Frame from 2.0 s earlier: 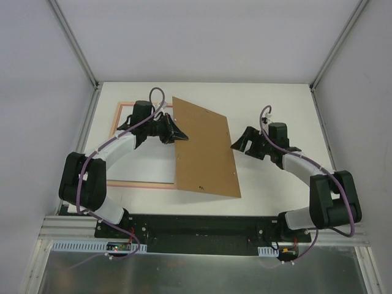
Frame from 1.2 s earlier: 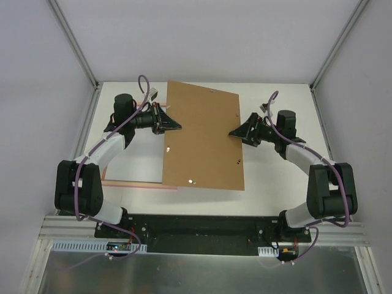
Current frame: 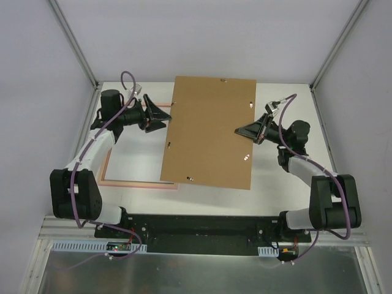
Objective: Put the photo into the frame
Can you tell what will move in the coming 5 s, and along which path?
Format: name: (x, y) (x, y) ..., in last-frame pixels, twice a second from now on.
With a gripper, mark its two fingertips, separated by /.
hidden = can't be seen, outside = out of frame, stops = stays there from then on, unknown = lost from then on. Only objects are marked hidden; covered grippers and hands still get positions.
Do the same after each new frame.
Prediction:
brown backing board: (210, 131) (222, 128) (222, 135) (222, 135) (219, 138) (210, 142) (199, 138) (193, 138) (189, 140) (189, 142) (193, 147)
pink wooden picture frame: (145, 144) (145, 144) (145, 144) (148, 144) (169, 143) (184, 142) (186, 142) (188, 144) (190, 147) (190, 148) (194, 149)
robot's left gripper: (166, 123)/(170, 115) (101, 132)/(104, 128) (98, 142)/(100, 138) (103, 145)/(105, 142) (130, 143)/(132, 141) (144, 146)/(146, 144) (146, 137)/(148, 134) (148, 134)/(150, 132) (152, 134)/(154, 133) (152, 136)/(153, 134) (156, 138)/(157, 136)
robot's right gripper: (235, 129)/(235, 129) (244, 128)/(244, 128) (244, 133)/(244, 133) (244, 133)/(244, 133) (239, 136)/(239, 136) (228, 136)/(228, 136) (216, 126)/(216, 126) (209, 132)/(209, 132) (207, 134)/(207, 134) (208, 137)/(208, 137) (213, 144)/(220, 147)

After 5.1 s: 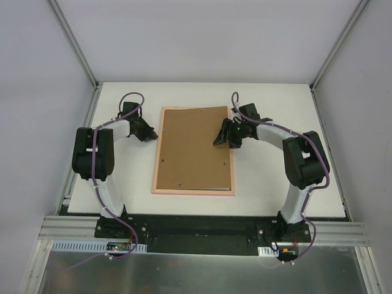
robot's left gripper: (156, 138)/(158, 137) (157, 139)/(158, 138) (156, 144)/(158, 143) (155, 150)/(157, 148) (152, 155)/(156, 152) (149, 167)/(156, 161) (156, 182)/(165, 173) (157, 182)/(166, 171) (153, 170)/(166, 165) (155, 172)/(167, 169) (158, 174)/(168, 171)
robot's right gripper: (215, 143)/(223, 147) (226, 139)/(237, 142) (230, 153)/(237, 154) (228, 157)/(234, 157) (231, 157)/(234, 157) (230, 158)/(239, 159) (228, 154)/(240, 155) (229, 152)/(241, 153) (231, 161)/(243, 161) (228, 166)/(240, 165) (231, 165)/(237, 165)

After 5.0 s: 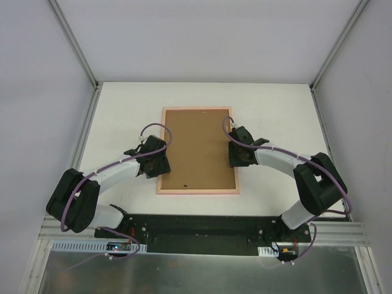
robot's left gripper: (158, 174)/(168, 171) (158, 174)/(168, 171) (158, 174)/(168, 171) (158, 174)/(169, 171) (159, 175)/(169, 171) (159, 175)/(169, 171) (159, 175)/(170, 172) (156, 162)/(168, 157) (156, 166)/(168, 163) (156, 162)/(165, 159) (159, 162)/(163, 161)

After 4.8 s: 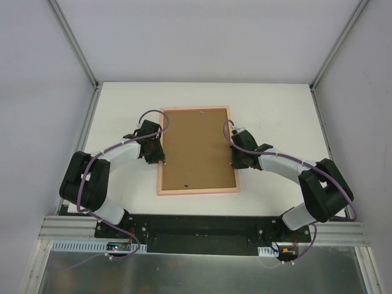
robot's right gripper: (234, 165)/(236, 165) (234, 165)/(236, 165) (234, 165)/(235, 165) (234, 165)/(235, 165) (232, 166)/(236, 165) (230, 163)/(236, 162) (230, 162)/(235, 161) (231, 160)/(235, 160) stops

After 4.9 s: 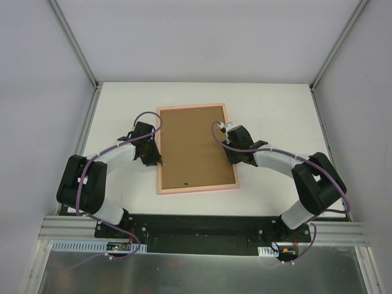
brown backing board: (195, 146) (192, 151) (192, 151) (192, 152) (192, 152) (192, 152) (192, 152) (192, 152) (192, 152) (192, 154) (192, 156)
pink wooden picture frame: (195, 146) (192, 151) (192, 151) (192, 152) (192, 152) (192, 152) (192, 152) (192, 152) (192, 152) (192, 154) (192, 156)
robot's left gripper: (158, 163)/(162, 162) (156, 165)/(163, 162) (150, 132)/(160, 129) (150, 139)/(160, 137) (151, 138)/(160, 136) (152, 138)/(160, 136) (153, 138)/(161, 136) (153, 138)/(161, 136) stops
robot's right gripper: (229, 159)/(234, 157) (232, 164)/(233, 164) (227, 165)/(237, 161) (230, 158)/(241, 155) (227, 151)/(240, 148) (218, 129)/(232, 128) (218, 125)/(229, 124) (218, 125)/(226, 124) (219, 125)/(226, 125) (222, 127)/(225, 127) (224, 130)/(226, 130)

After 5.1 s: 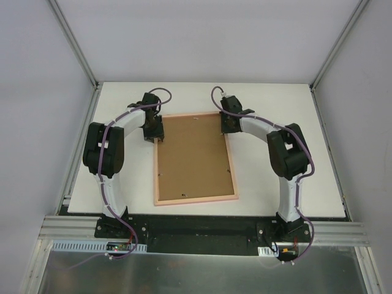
brown backing board: (192, 156) (193, 157) (193, 157) (193, 157) (193, 158) (193, 158) (193, 158) (194, 158) (196, 155) (195, 151) (198, 147)
pink wooden picture frame: (192, 156) (193, 157) (193, 157) (193, 157) (193, 158) (193, 158) (193, 158) (194, 158) (196, 155) (195, 151) (198, 147)
robot's left gripper: (155, 142)/(163, 141) (155, 142)/(160, 141) (155, 142)/(158, 141) (154, 141)/(157, 141) (148, 142)/(154, 141) (149, 174)/(158, 167) (165, 200)/(174, 192) (170, 206)/(179, 199) (169, 200)/(175, 195) (157, 185)/(161, 180) (152, 159)/(156, 154)
robot's right gripper: (225, 131)/(227, 131) (226, 133)/(227, 133) (226, 133)/(227, 133) (226, 133)/(227, 133) (226, 134)/(228, 134) (227, 134)/(228, 134) (227, 134)/(229, 134) (228, 134)/(230, 134) (231, 134)/(233, 134) (235, 136)/(237, 137) (239, 151)/(244, 153)

